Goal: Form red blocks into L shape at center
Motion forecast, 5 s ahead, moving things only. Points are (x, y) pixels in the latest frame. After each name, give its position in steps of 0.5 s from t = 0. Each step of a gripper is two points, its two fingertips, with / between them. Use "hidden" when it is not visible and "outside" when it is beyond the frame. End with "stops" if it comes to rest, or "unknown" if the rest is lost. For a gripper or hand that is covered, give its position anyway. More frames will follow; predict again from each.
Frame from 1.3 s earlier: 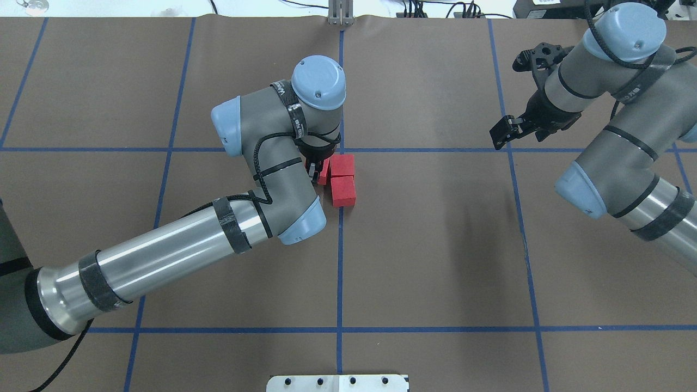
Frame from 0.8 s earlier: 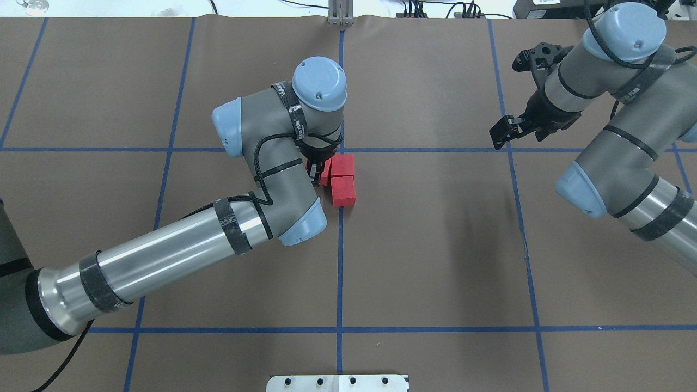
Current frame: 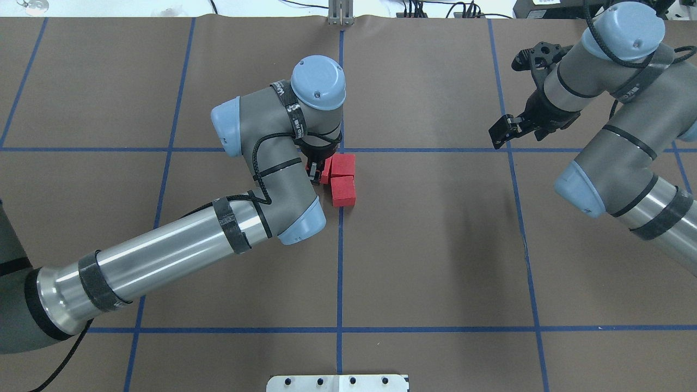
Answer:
robot's left gripper: (316, 178)/(321, 158) (316, 178)/(321, 157) (315, 180)/(322, 155) (307, 180)/(316, 145) (277, 154)/(290, 119) (183, 149)/(218, 122) (60, 141)/(111, 131) outside outside outside outside
robot's right gripper: (497, 145)/(536, 137) (496, 145)/(535, 137) (496, 145)/(535, 137) (493, 144)/(532, 136) (490, 136)/(529, 127) (509, 121)/(550, 113) (571, 106)/(614, 98) (664, 108)/outside outside outside outside

